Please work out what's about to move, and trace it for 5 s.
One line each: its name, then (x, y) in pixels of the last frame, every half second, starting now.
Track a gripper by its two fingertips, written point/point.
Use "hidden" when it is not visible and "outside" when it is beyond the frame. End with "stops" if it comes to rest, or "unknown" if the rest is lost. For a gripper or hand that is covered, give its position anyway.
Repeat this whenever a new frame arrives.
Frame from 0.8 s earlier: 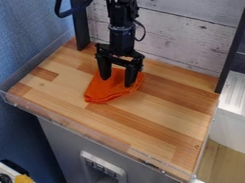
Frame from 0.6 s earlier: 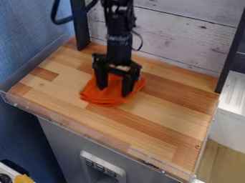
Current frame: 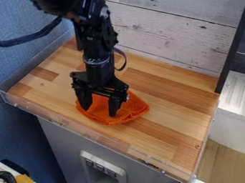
black robot gripper: (86, 110)/(113, 116) (79, 115)/(107, 120) (72, 115)/(100, 118) (69, 114)/(97, 118) (69, 114)/(96, 117) (68, 113)/(95, 115) (65, 112)/(92, 115) (61, 114)/(88, 117) (62, 113)/(89, 116) (64, 112)/(91, 115) (66, 112)/(92, 114)

